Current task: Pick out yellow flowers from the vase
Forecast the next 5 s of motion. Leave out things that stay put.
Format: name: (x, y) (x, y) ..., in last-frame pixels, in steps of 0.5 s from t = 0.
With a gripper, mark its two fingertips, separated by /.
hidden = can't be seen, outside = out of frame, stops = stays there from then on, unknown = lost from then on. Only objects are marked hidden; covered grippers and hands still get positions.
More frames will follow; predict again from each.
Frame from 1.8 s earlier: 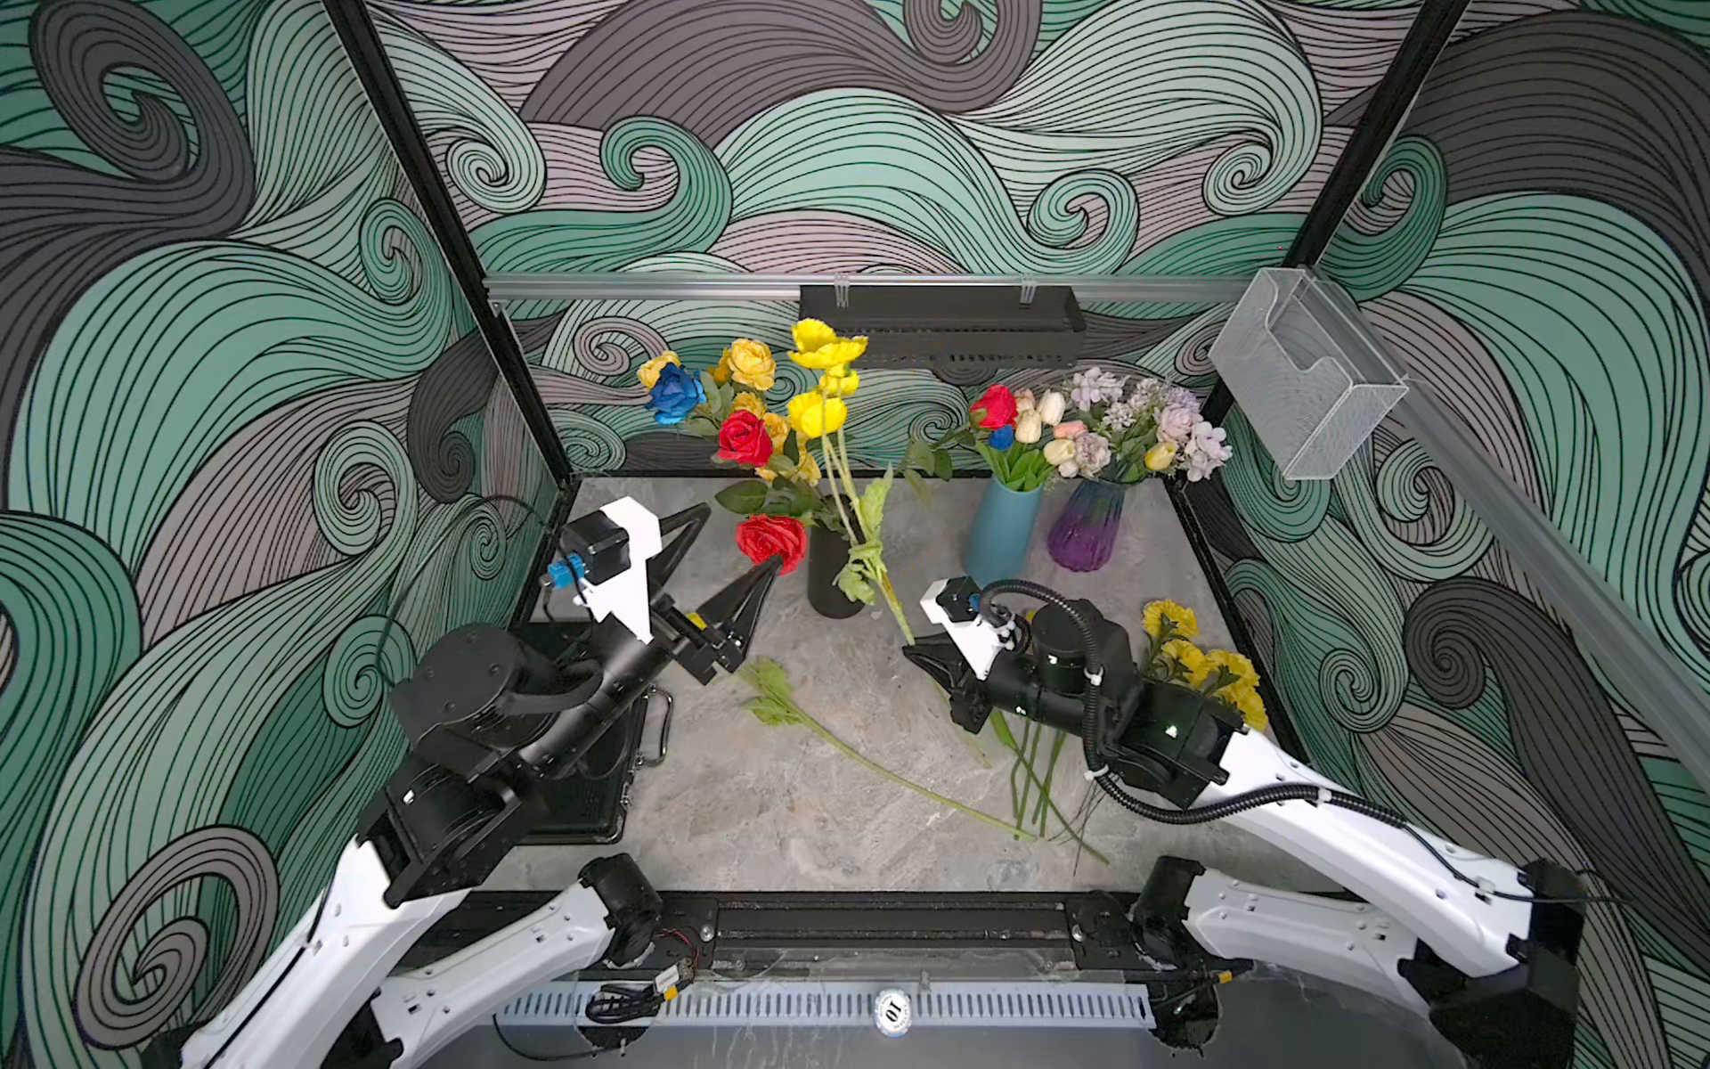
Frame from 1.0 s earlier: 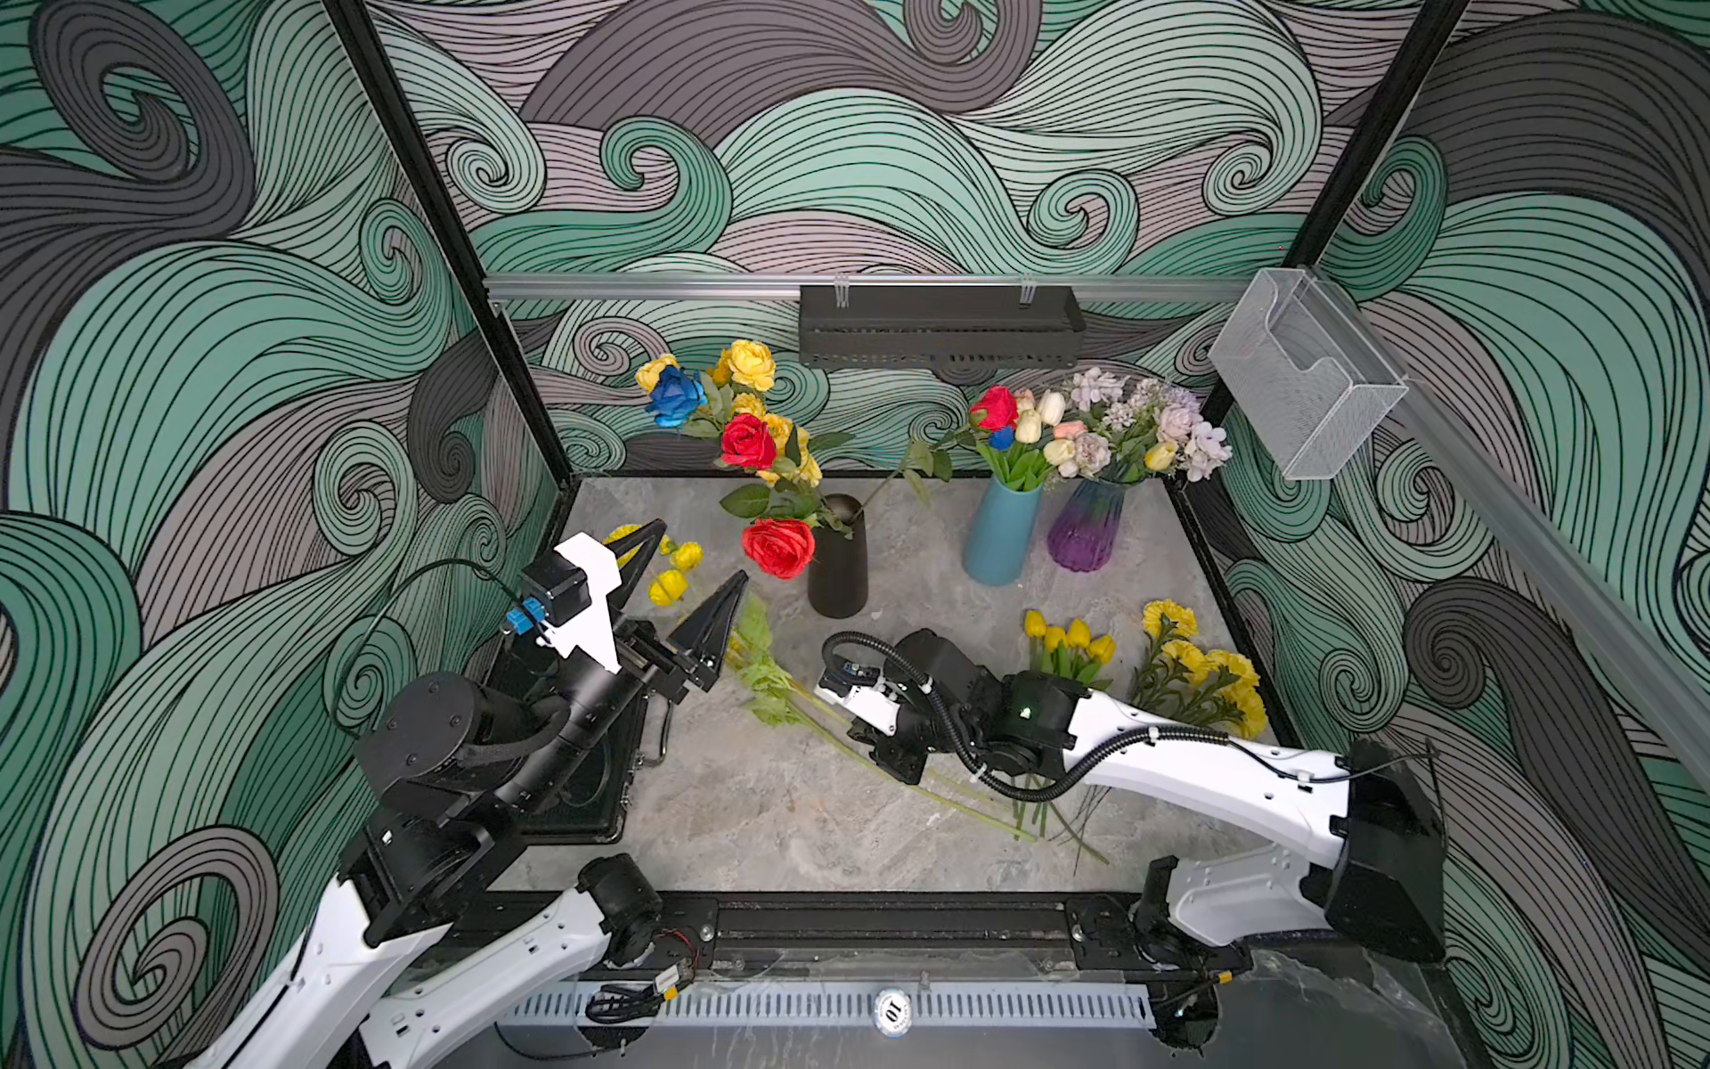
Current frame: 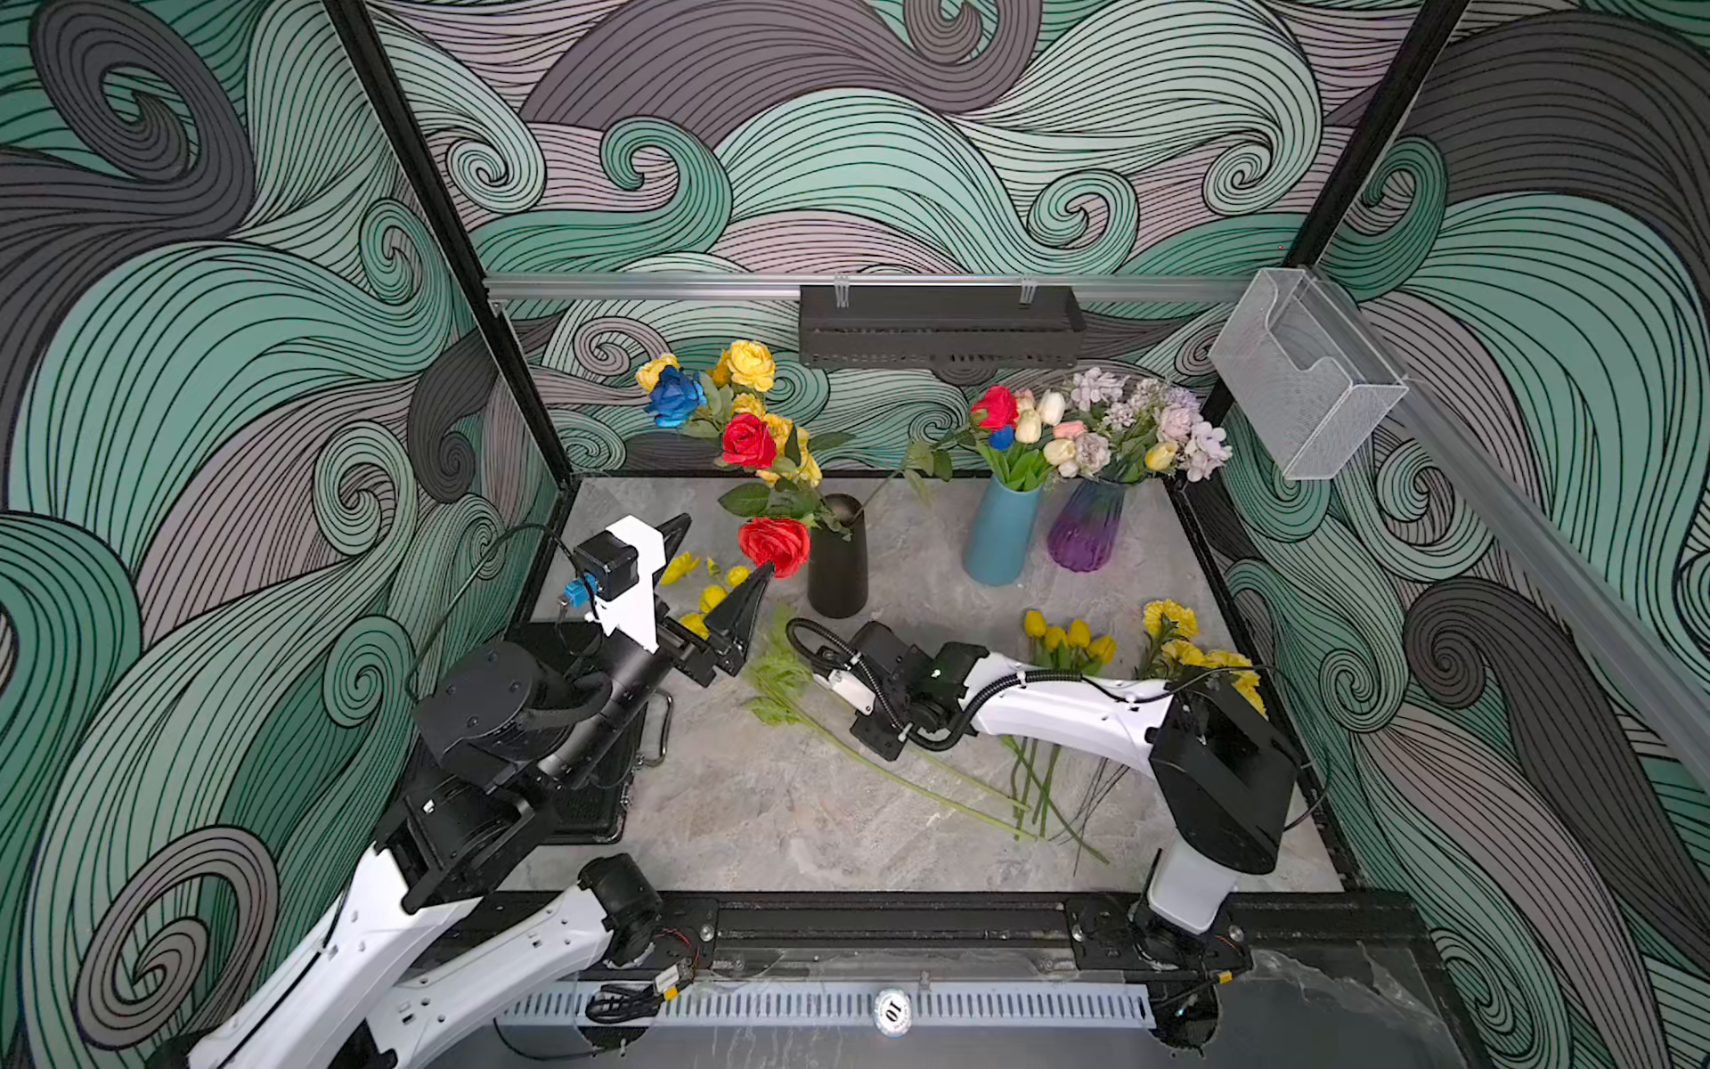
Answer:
robot's left gripper: (702, 518)/(776, 561) (709, 515)/(783, 557) (742, 496)/(812, 529) (808, 472)/(873, 493) (807, 454)/(873, 463) (813, 478)/(872, 483) (813, 494)/(870, 497) (817, 486)/(872, 488) (830, 480)/(885, 487) (810, 472)/(873, 480) (716, 496)/(785, 499)
robot's right gripper: (867, 723)/(869, 720) (869, 730)/(875, 721) (875, 716)/(888, 695) (921, 668)/(946, 641) (934, 658)/(963, 631) (932, 656)/(962, 629) (929, 665)/(959, 636) (926, 670)/(957, 640) (926, 667)/(956, 637) (889, 596)/(913, 572) (877, 595)/(900, 570)

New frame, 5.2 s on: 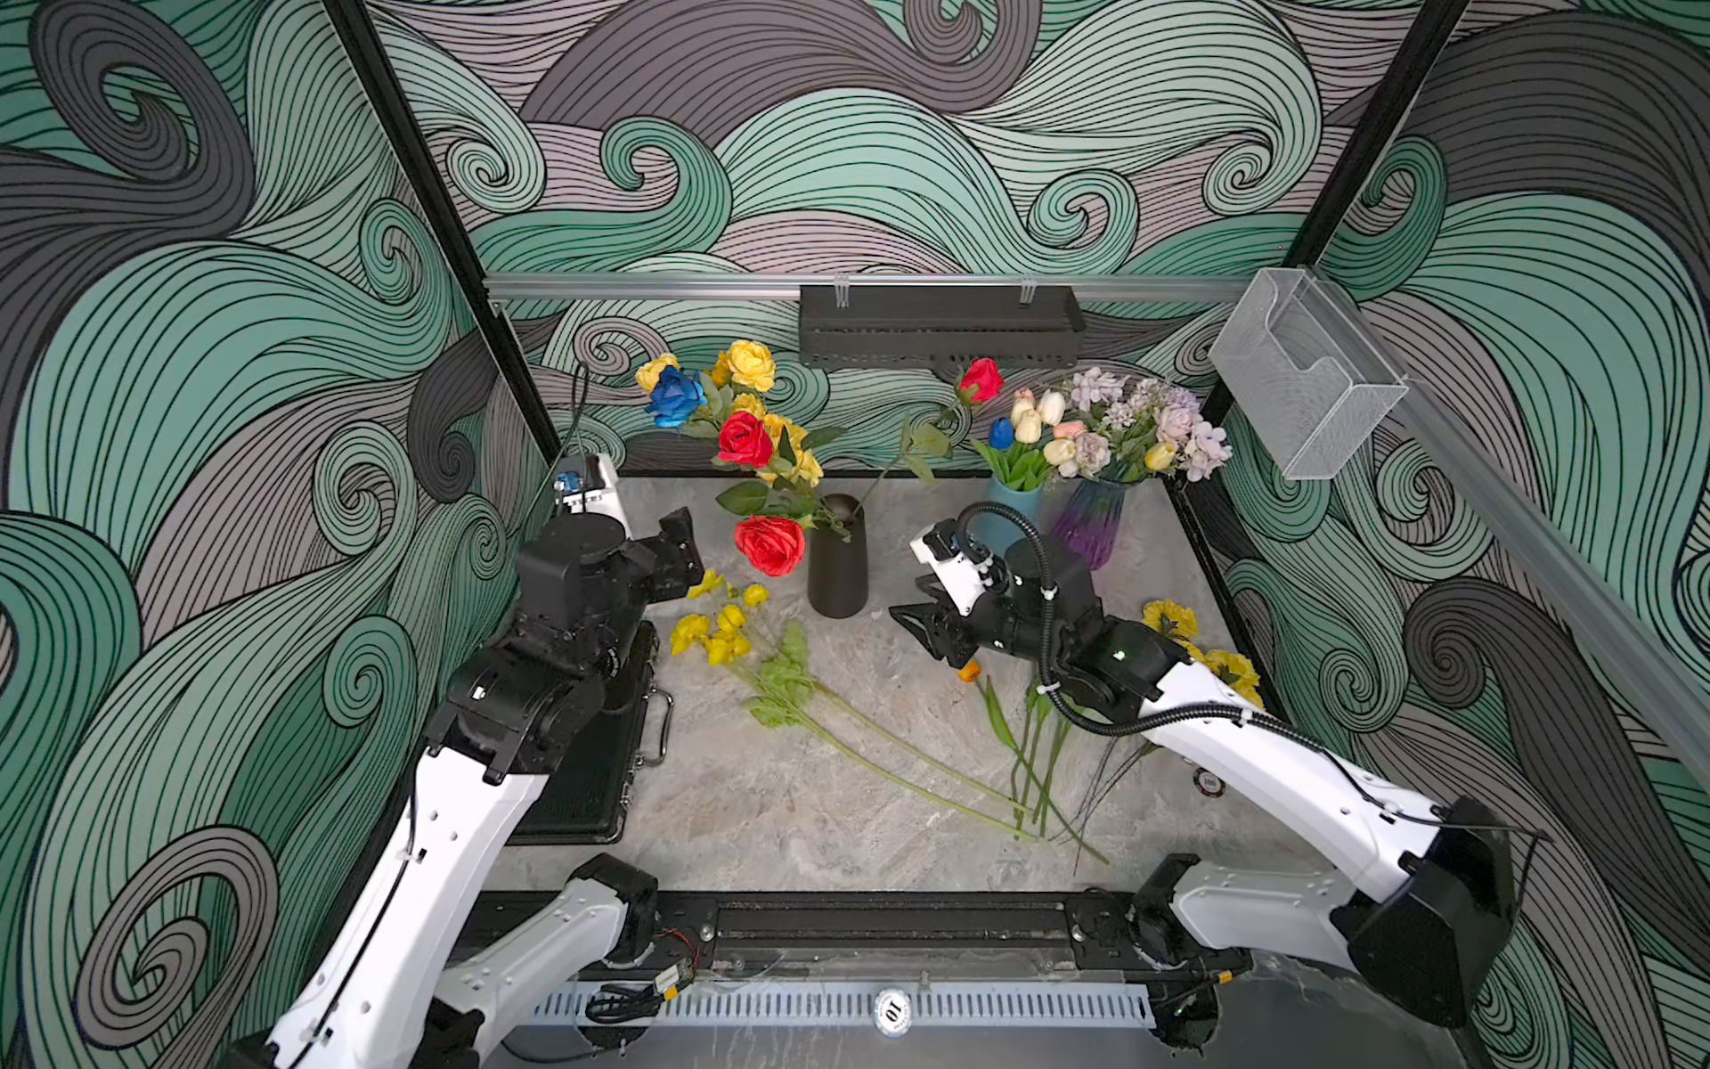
yellow rose spray: (748, 420) (748, 420) (750, 411) (748, 412) (745, 417) (745, 417) (745, 417) (752, 410) (762, 402) (779, 394) (794, 388)
robot's left gripper: (625, 529)/(692, 515) (728, 570)/(774, 557) (805, 508)/(836, 507) (826, 520)/(861, 526) (783, 547)/(828, 556) (715, 553)/(762, 549) (750, 535)/(788, 528) (794, 502)/(820, 498) (799, 485)/(825, 483) stops

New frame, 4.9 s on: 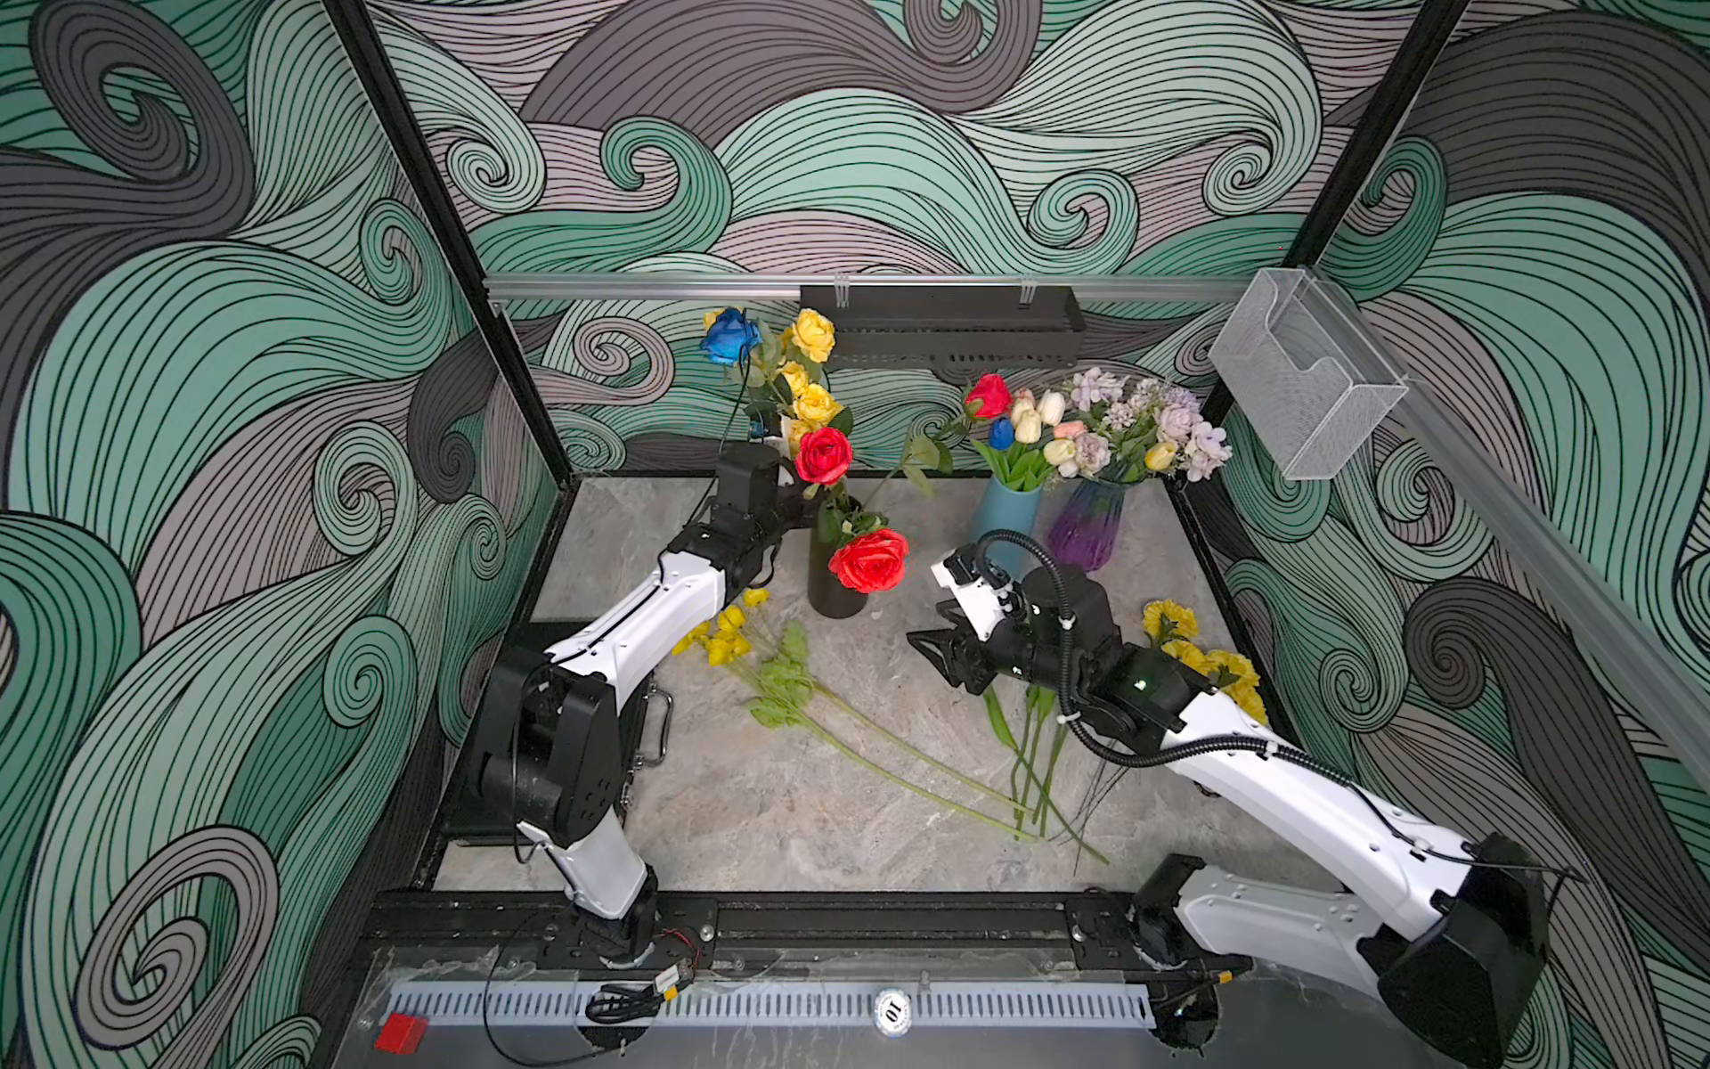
yellow rose spray: (794, 388) (796, 388) (780, 390) (780, 390) (776, 394) (783, 394) (783, 390) (780, 388) (775, 374) (771, 367) (768, 361)

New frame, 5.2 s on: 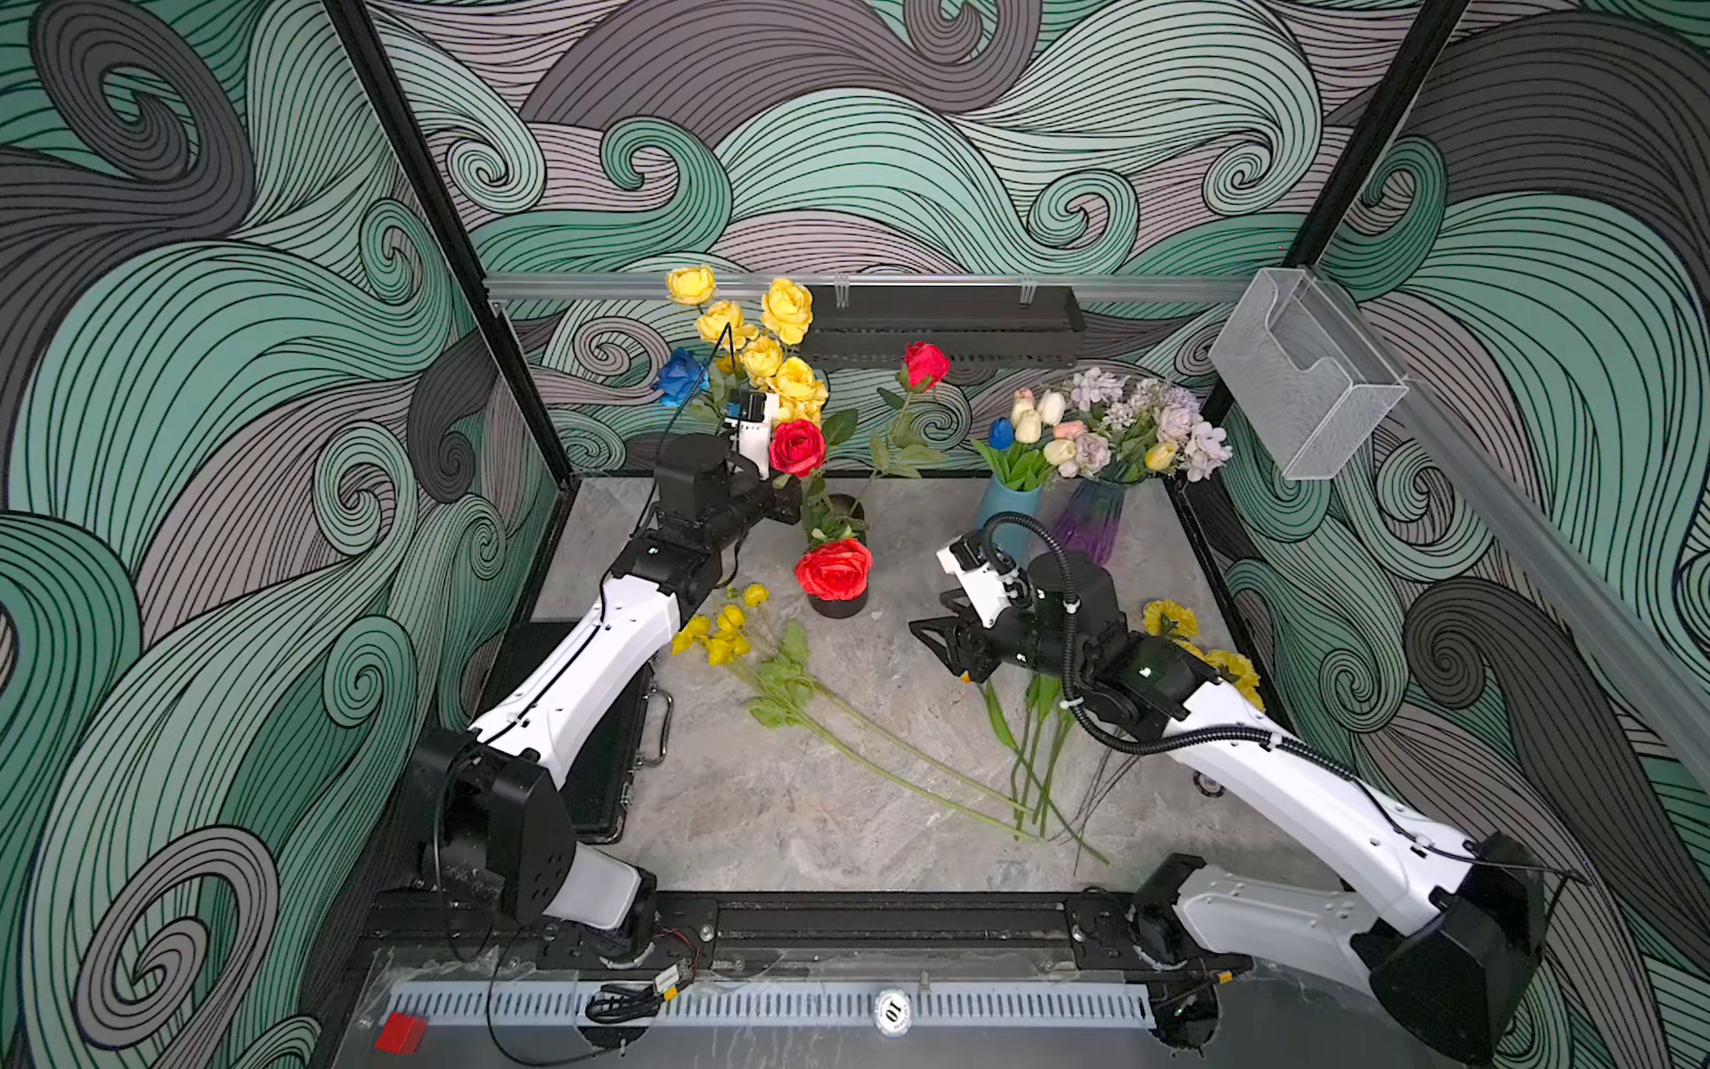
yellow rose spray: (767, 358) (759, 335) (751, 308) (732, 273) (681, 237) (558, 222) (495, 291) (564, 436) (637, 509) (680, 541) (698, 570)
robot's left gripper: (808, 454)/(809, 454) (802, 428)/(803, 428) (797, 410)/(798, 411) (786, 375)/(787, 376) (752, 327)/(753, 328) (691, 310)/(693, 310) (616, 372)/(617, 372) (677, 517)/(678, 517) (708, 569)/(709, 569) (753, 591)/(754, 591) (738, 599)/(754, 598)
robot's right gripper: (912, 626)/(940, 600) (912, 626)/(940, 601) (911, 624)/(939, 599) (911, 624)/(939, 598) (911, 622)/(939, 596) (911, 621)/(938, 595) (913, 612)/(941, 586) (899, 613)/(926, 583) (786, 662)/(807, 625) (774, 669)/(792, 644) (790, 659)/(794, 654)

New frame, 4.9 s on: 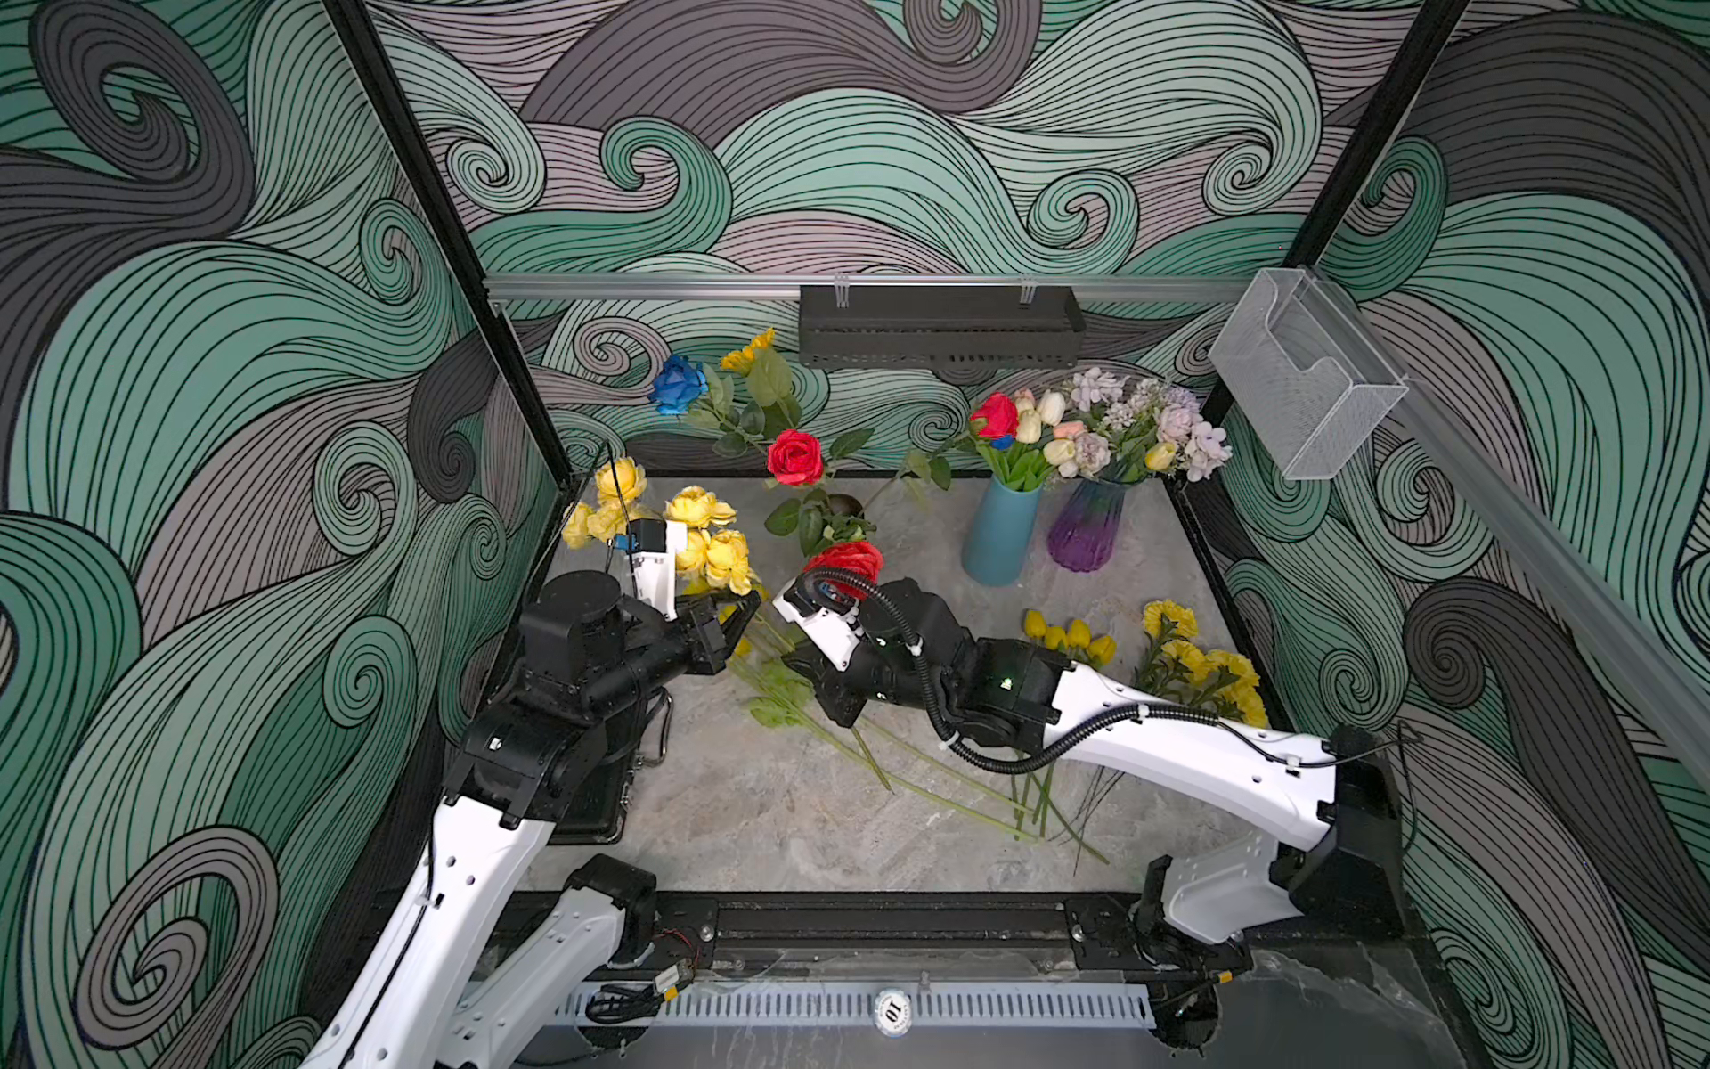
yellow rose spray: (692, 561) (724, 604) (772, 665) (794, 672) (820, 665) (832, 661) stops
robot's left gripper: (751, 598)/(758, 598) (599, 583)/(659, 577) (574, 585)/(640, 576) (583, 585)/(648, 575) (615, 568)/(676, 560) (713, 479)/(755, 474) (743, 401)/(782, 390) (773, 409)/(808, 398) (785, 430)/(815, 418) (792, 445)/(816, 435) (809, 446)/(827, 439)
robot's right gripper: (788, 657)/(791, 652) (808, 680)/(811, 676) (854, 731)/(856, 727) (870, 719)/(877, 709) (876, 720)/(893, 696) (905, 713)/(927, 681) (915, 699)/(941, 667) stops

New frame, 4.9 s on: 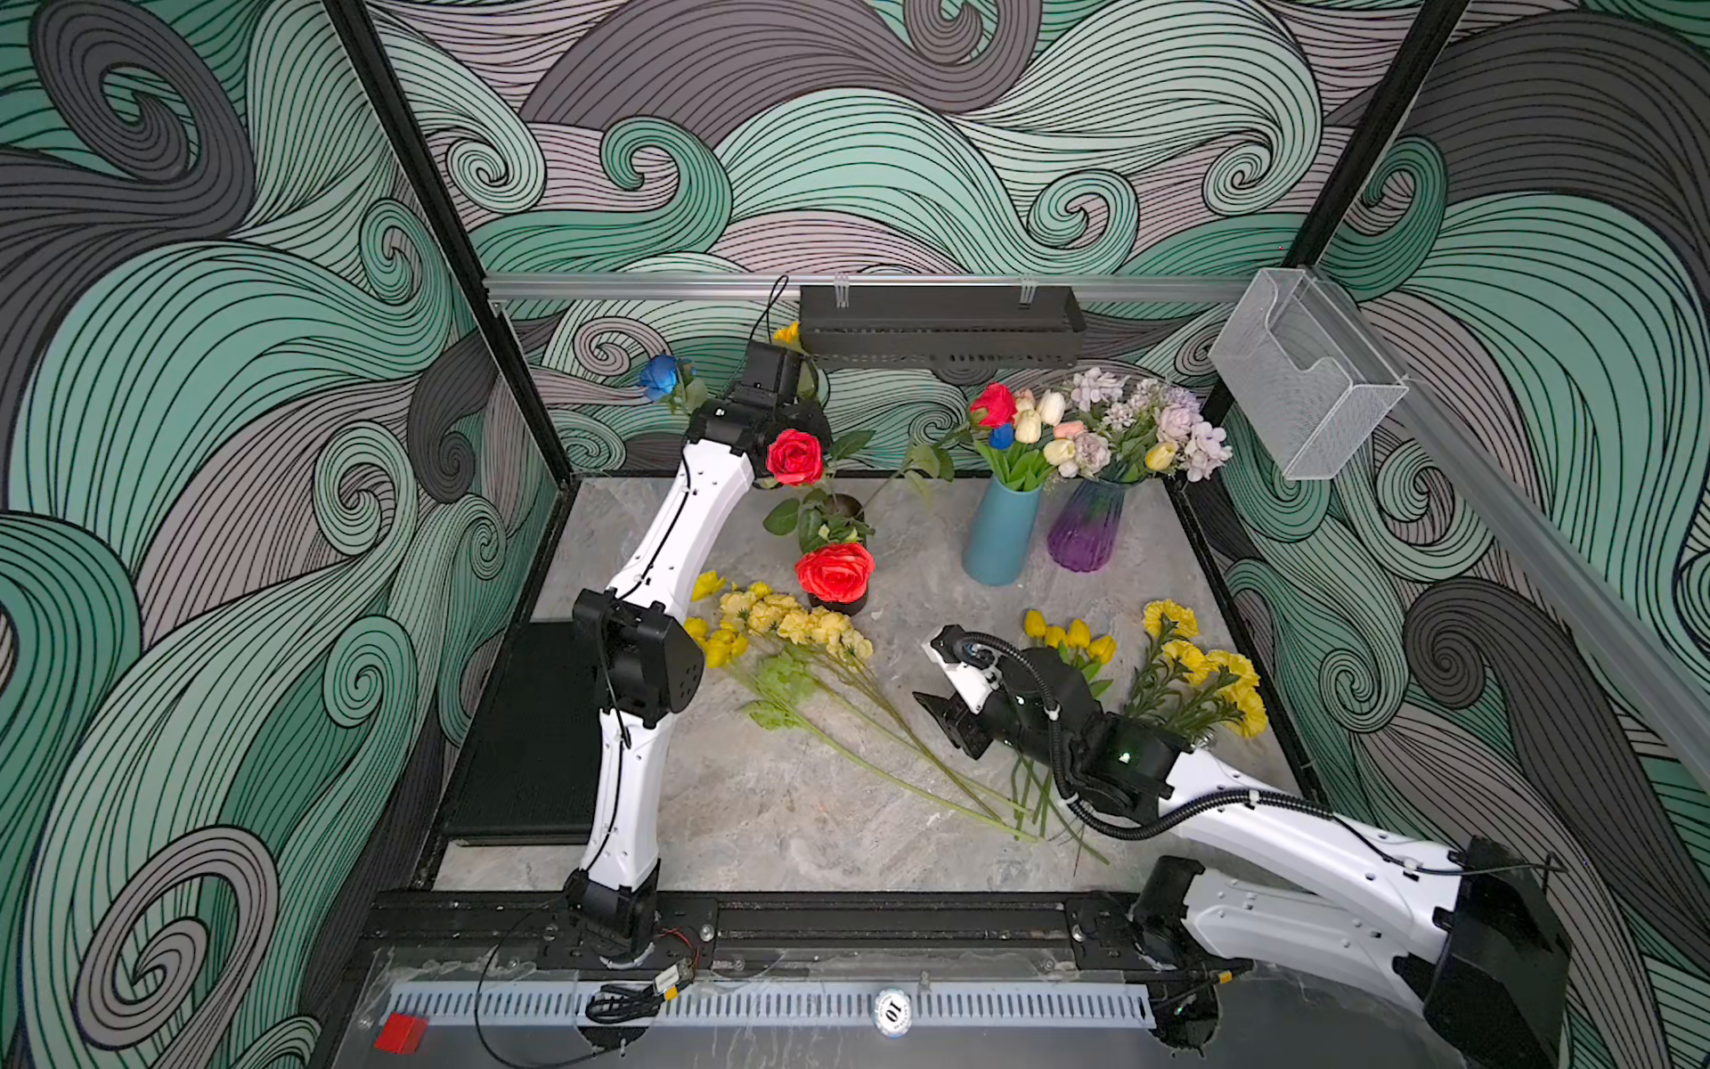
yellow sunflower: (799, 382) (799, 379) (802, 363) (787, 308) (752, 252) (675, 229) (622, 324) (676, 449) (730, 501) (745, 513) (729, 529)
robot's left gripper: (806, 446)/(828, 437) (818, 444)/(824, 442) (824, 428)/(825, 427) (817, 382)/(818, 382) (794, 333)/(796, 333) (730, 314)/(732, 314) (666, 413)/(668, 413) (717, 542)/(718, 542) (779, 584)/(780, 584) (794, 593)/(795, 593) (749, 593)/(775, 596)
robot's right gripper: (916, 695)/(943, 664) (917, 695)/(943, 664) (916, 694)/(942, 663) (915, 693)/(942, 662) (913, 672)/(941, 640) (913, 668)/(941, 636) (902, 657)/(929, 624) (865, 674)/(888, 637) (805, 689)/(822, 653) (801, 682)/(803, 678) (805, 686)/(807, 683)

